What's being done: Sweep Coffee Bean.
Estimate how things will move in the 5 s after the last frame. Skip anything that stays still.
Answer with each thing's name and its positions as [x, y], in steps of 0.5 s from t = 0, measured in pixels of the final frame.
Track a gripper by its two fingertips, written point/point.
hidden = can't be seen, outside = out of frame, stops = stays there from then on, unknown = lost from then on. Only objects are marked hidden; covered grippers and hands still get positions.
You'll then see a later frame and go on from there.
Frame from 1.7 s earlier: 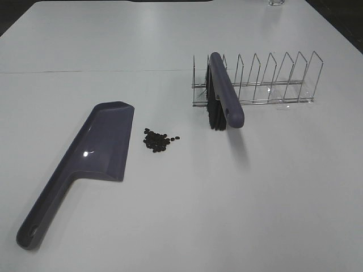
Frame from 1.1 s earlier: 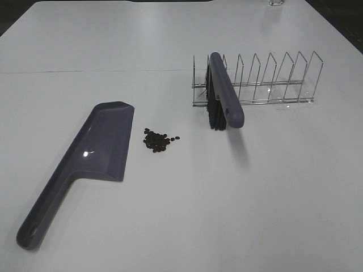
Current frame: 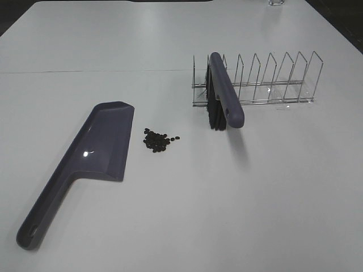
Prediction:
left gripper: outside outside outside outside outside outside outside outside [2, 182]/[57, 190] [18, 182]/[67, 189] [34, 182]/[76, 188]

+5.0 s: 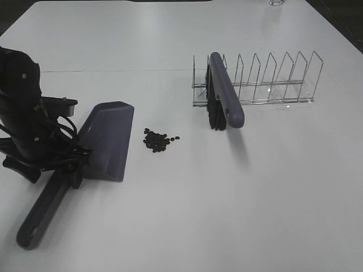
dark purple dustpan: [85, 163] [84, 161] [83, 159] [82, 160] [80, 162] [80, 161] [79, 162] [80, 162] [80, 162] [77, 165] [77, 165]
left gripper: [34, 182]/[76, 188] [41, 183]/[72, 188] [48, 184]/[68, 188] [47, 185]/[67, 189] [44, 187]/[65, 191] [44, 187]/[65, 191] [44, 187]/[64, 192] [44, 187]/[64, 192] [44, 187]/[65, 192] [40, 191]/[61, 195] [40, 191]/[61, 196]
right gripper: outside outside outside outside outside outside outside outside [255, 68]/[311, 70] [199, 80]/[248, 82] [194, 89]/[242, 90]

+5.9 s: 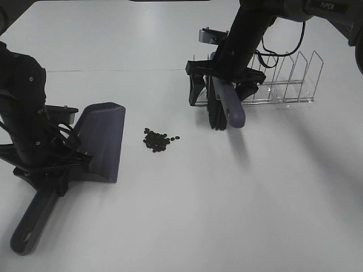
purple hand brush with black bristles: [223, 93] [222, 93] [224, 92] [229, 86] [240, 71] [250, 84] [240, 113] [209, 131] [180, 151] [142, 147] [123, 130]
right gripper: [192, 105]/[237, 102] [201, 102]/[233, 97] [213, 102]/[232, 95] [218, 98]/[238, 89] [228, 85]/[250, 73] [240, 100]/[259, 86] [232, 129]/[247, 116] [199, 145]/[215, 135] [166, 161]/[186, 153] [131, 152]/[152, 146] [114, 134]/[135, 129]

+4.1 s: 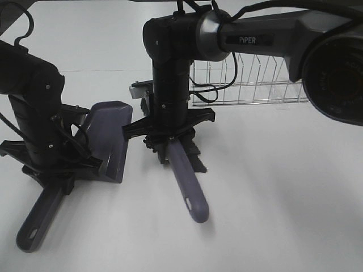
purple hand brush with black bristles: [176, 154] [137, 146] [124, 125] [141, 94] [164, 82] [199, 89] [279, 109] [314, 117] [315, 126] [308, 120] [300, 111]
pile of dark coffee beans: [153, 142] hidden [94, 144] stops
right gripper: [162, 163]/[183, 156] [127, 150]/[147, 145] [115, 131]/[136, 126] [131, 103]/[152, 96] [155, 93]/[176, 83] [189, 102]/[210, 90] [269, 124]/[291, 110] [305, 133]/[328, 120] [306, 144]/[329, 131] [299, 134]/[320, 123] [290, 120]/[309, 111]

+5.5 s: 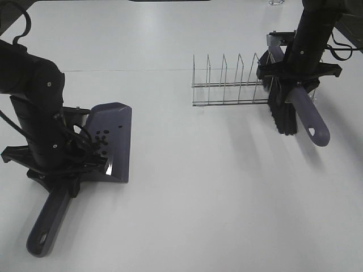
dark purple dustpan: [87, 167] [87, 167] [87, 167] [91, 161] [98, 154] [103, 151] [107, 151] stops
pile of dark coffee beans: [95, 145] [96, 145] [96, 146] [99, 142] [104, 137] [107, 138] [108, 142] stops
left gripper: [52, 193]/[73, 197] [52, 193]/[73, 197] [53, 194]/[74, 198] [58, 188]/[78, 192] [66, 180]/[86, 183] [65, 176]/[93, 179] [53, 167]/[91, 170] [11, 133]/[52, 134] outside outside outside
right gripper: [281, 105]/[300, 99] [276, 95]/[300, 91] [271, 85]/[300, 83] [271, 62]/[303, 63] [271, 38]/[306, 41] [269, 36]/[304, 40] [271, 35]/[307, 39] [299, 36]/[335, 41] [339, 52]/[362, 57] outside outside

